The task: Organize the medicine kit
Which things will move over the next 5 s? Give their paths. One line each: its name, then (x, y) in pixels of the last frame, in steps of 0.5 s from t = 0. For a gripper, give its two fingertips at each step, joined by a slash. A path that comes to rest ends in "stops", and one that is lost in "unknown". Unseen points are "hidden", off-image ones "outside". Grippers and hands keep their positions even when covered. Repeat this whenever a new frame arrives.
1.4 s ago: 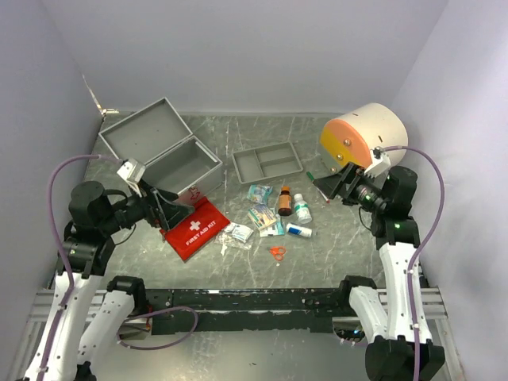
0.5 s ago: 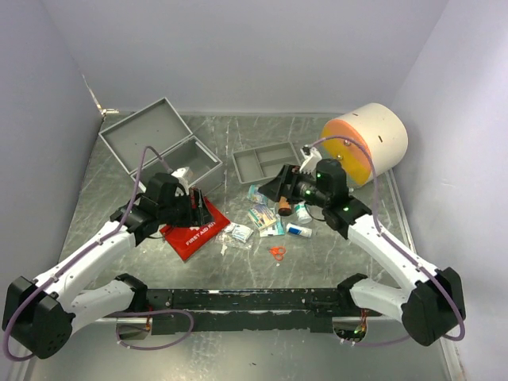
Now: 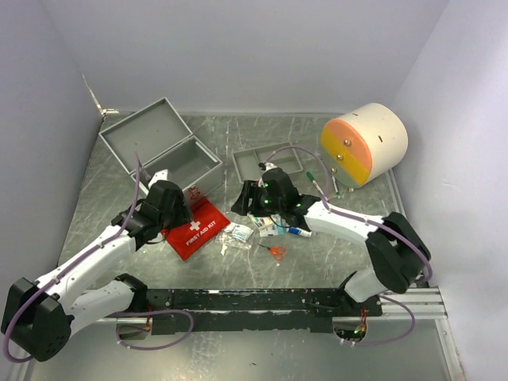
red first aid pouch: (194, 229) (195, 227) (196, 226) (196, 225) (218, 222) (232, 212) (236, 202) (234, 199) (233, 197) (231, 196) (214, 200)
robot's left gripper: (178, 217)/(191, 213) (180, 212)/(191, 207) (180, 213)/(190, 208) (178, 216)/(199, 208) (189, 213)/(210, 207) (198, 207)/(218, 203) (201, 192)/(214, 197) (200, 191)/(209, 200) (214, 202)/(217, 208) (216, 202)/(216, 202) (207, 200)/(207, 200)
robot's right gripper: (232, 209)/(246, 210) (214, 228)/(227, 232) (210, 226)/(218, 230) (219, 225)/(220, 225) (237, 213)/(237, 213) (252, 206)/(252, 206) (259, 185)/(259, 184) (261, 184)/(261, 183) (262, 188)/(261, 187) (257, 182)/(263, 167) (237, 179)/(254, 175)

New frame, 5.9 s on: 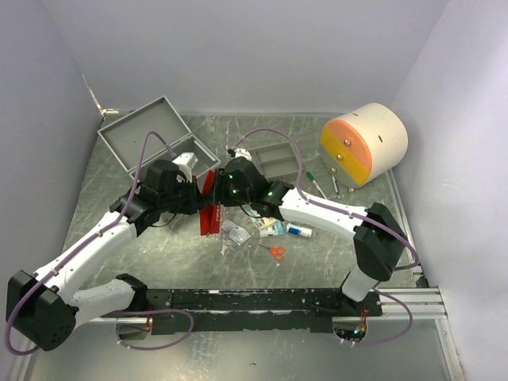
red first aid pouch: (210, 204) (211, 205) (210, 206) (207, 205) (204, 204) (201, 208) (198, 213) (199, 212) (198, 212) (187, 213) (171, 214)
robot's left gripper: (207, 204)/(207, 204) (204, 203)/(204, 203) (203, 205)/(203, 205) (200, 205)/(200, 205) (200, 204)/(200, 204) (194, 208)/(194, 208) (194, 212)/(194, 212) (195, 212)/(195, 212) (195, 212)/(195, 212) (180, 212)/(180, 212) (161, 213)/(161, 213)
robot's right gripper: (207, 197)/(219, 197) (222, 203)/(226, 203) (218, 205)/(226, 205) (222, 205)/(233, 204) (223, 203)/(240, 199) (240, 229)/(255, 228) (240, 234)/(252, 233) (229, 224)/(243, 220) (236, 238)/(247, 236) (228, 235)/(243, 227) (226, 256)/(239, 241)

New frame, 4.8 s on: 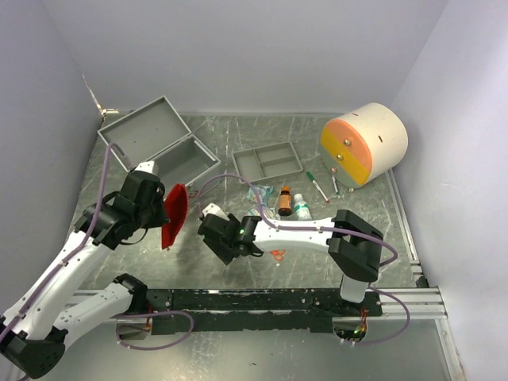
red first aid pouch: (174, 216) (166, 212) (169, 212) (182, 209) (202, 202) (212, 200) (214, 201) stops
clear bag of white wipes: hidden hidden hidden hidden (239, 192) (223, 191) (216, 195) (216, 197) (217, 201) (217, 207) (216, 209)
robot's left gripper: (166, 214)/(166, 214) (159, 213)/(159, 213) (161, 212)/(161, 212) (178, 212)/(178, 212) (202, 204)/(202, 204) (209, 201)/(209, 201) (210, 201)/(210, 201) stops
robot's right gripper: (226, 254)/(240, 240) (229, 256)/(237, 244) (231, 248)/(232, 246) (243, 222)/(244, 221) (234, 191)/(234, 191) (223, 188)/(223, 188) (217, 194)/(217, 194) (218, 193)/(218, 193) (218, 196)/(219, 197) (219, 198)/(225, 200) (216, 200)/(223, 201)

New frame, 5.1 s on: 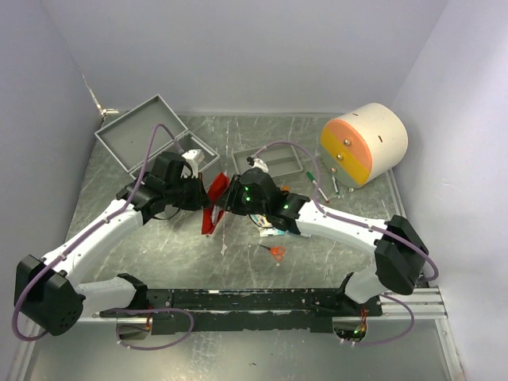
red first aid pouch: (215, 203) (216, 201) (216, 201) (218, 203) (221, 204) (222, 205) (223, 207) (224, 209) (223, 209) (220, 211) (216, 212)
robot's right gripper: (216, 202)/(223, 203) (213, 213)/(219, 213) (218, 192)/(223, 193) (222, 197)/(231, 200) (226, 199)/(229, 199) (227, 190)/(228, 190) (227, 192)/(228, 192) (222, 197)/(229, 197) (225, 205)/(229, 206) (238, 195)/(246, 196) (260, 202)/(273, 202)

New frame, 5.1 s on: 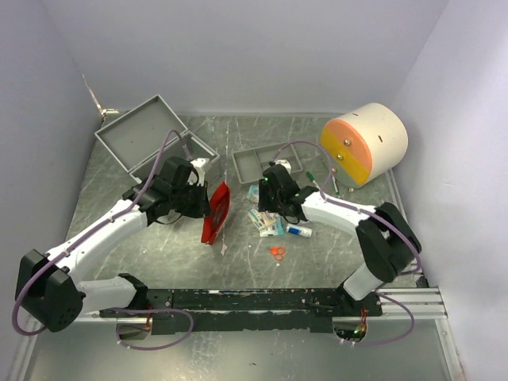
red first aid pouch: (215, 213) (215, 213) (216, 212) (216, 212) (217, 211) (219, 210) (222, 207) (225, 204) stops
clear packet of cotton swabs: (262, 217) (257, 223) (255, 226) (254, 226) (253, 226) (255, 221) (254, 207) (243, 193) (237, 190) hidden hidden
robot's left gripper: (212, 213)/(212, 213) (212, 213)/(212, 213) (212, 213)/(212, 213) (214, 212)/(214, 212) (215, 212)/(215, 212) (215, 212)/(215, 212) (218, 205)/(218, 205) (222, 204)/(222, 204) stops
robot's right gripper: (259, 205)/(272, 205) (252, 214)/(265, 214) (254, 213)/(266, 214) (255, 221)/(267, 221) (256, 222)/(262, 222) (260, 220)/(261, 220) (260, 200)/(261, 200) (247, 181)/(248, 181) (237, 181)/(238, 182) (231, 186)/(232, 186) (226, 187)/(227, 188)

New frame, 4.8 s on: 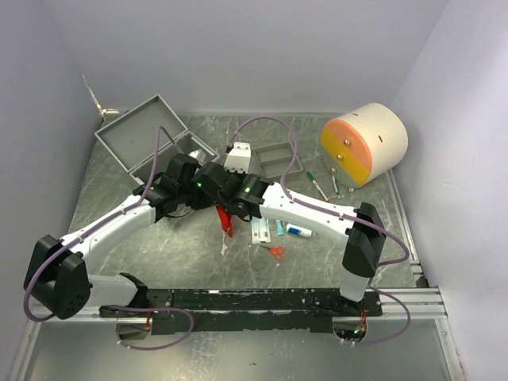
robot's right gripper: (228, 187)/(229, 187) (229, 188)/(230, 188) (232, 188)/(233, 188) (226, 197)/(229, 197) (222, 194)/(229, 195) (225, 197)/(232, 198) (229, 197)/(230, 197) (237, 196)/(238, 196) (231, 196)/(232, 196) (232, 198)/(233, 198) (231, 192)/(234, 192)

